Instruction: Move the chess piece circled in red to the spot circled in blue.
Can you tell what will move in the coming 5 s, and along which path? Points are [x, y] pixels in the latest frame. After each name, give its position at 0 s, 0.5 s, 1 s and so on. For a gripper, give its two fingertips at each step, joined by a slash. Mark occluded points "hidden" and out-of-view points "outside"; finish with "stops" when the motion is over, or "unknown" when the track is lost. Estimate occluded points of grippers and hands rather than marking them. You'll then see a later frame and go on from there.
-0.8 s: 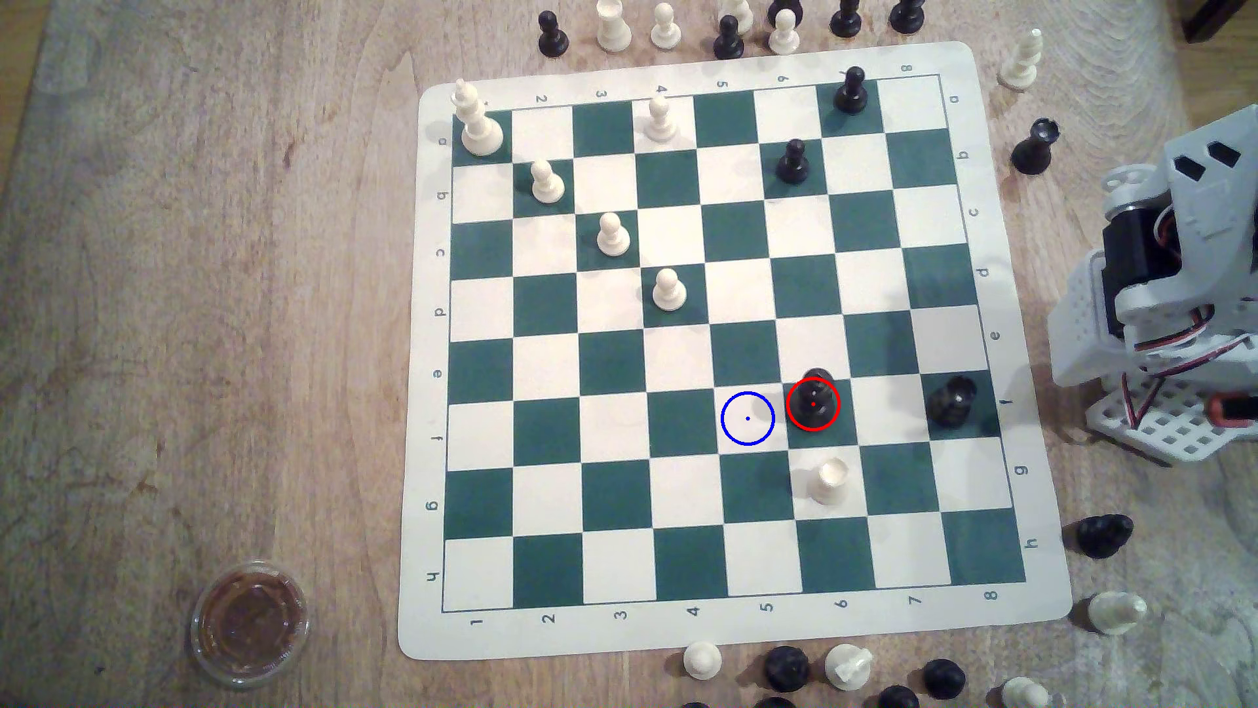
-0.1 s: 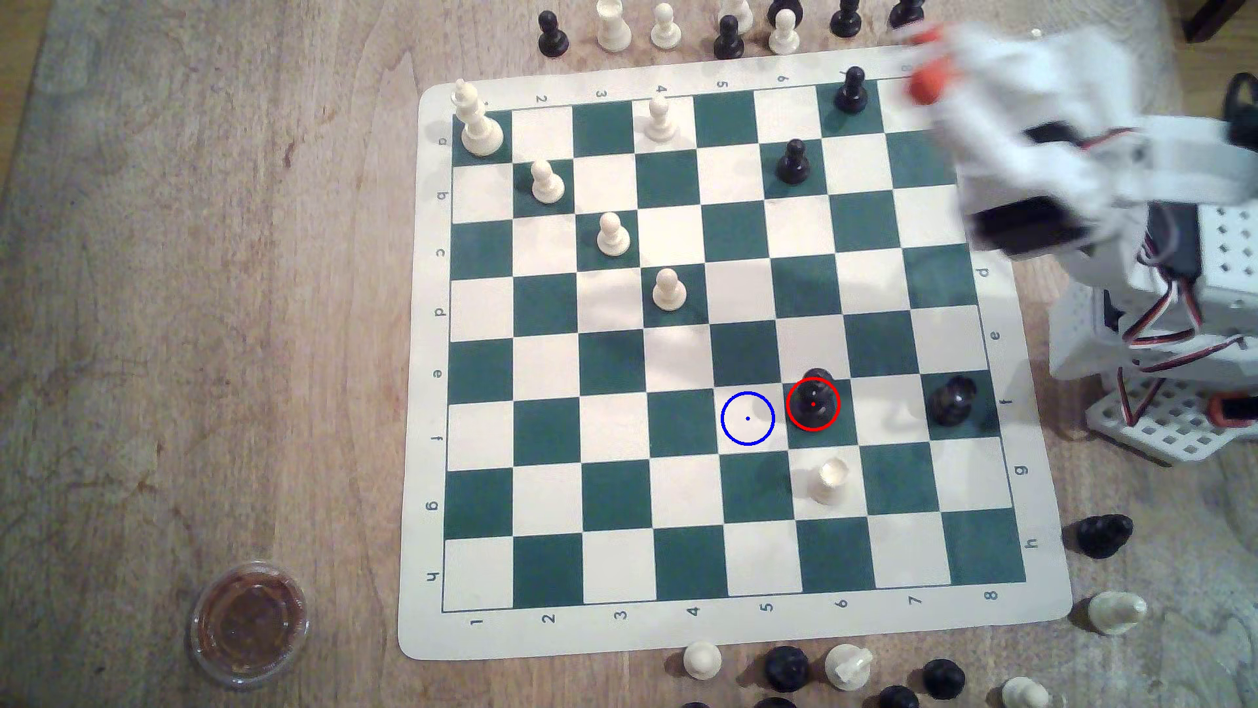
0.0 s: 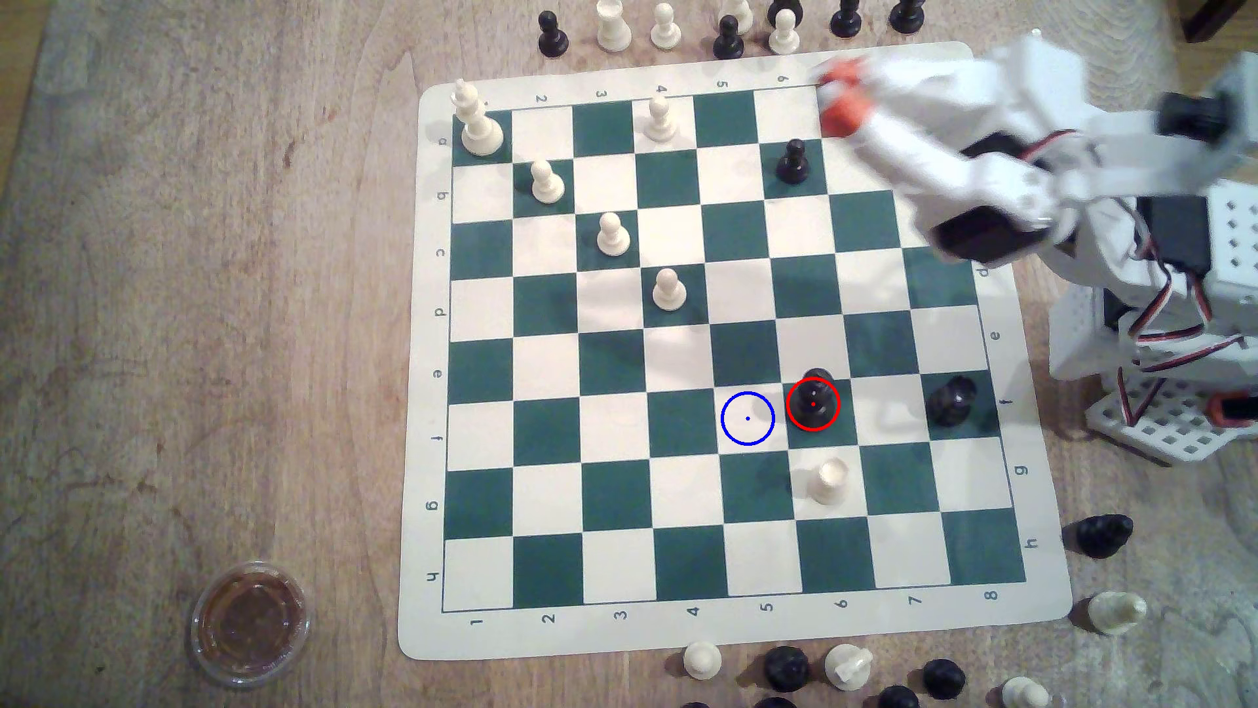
black chess piece: [814, 397] [814, 397] [814, 397] [814, 397] [814, 397] [814, 397] [814, 397] [811, 389] [787, 385] [752, 402] [744, 412]
gripper: [795, 91]/[795, 92] [800, 217]/[800, 246] [870, 313]/[877, 342] [852, 351]/[864, 389] [822, 367]/[834, 404] [808, 373]/[819, 408] [811, 383]/[817, 401] [829, 376]/[835, 392] [779, 358]/[784, 375] [745, 393]/[750, 409] [736, 396]/[741, 413]

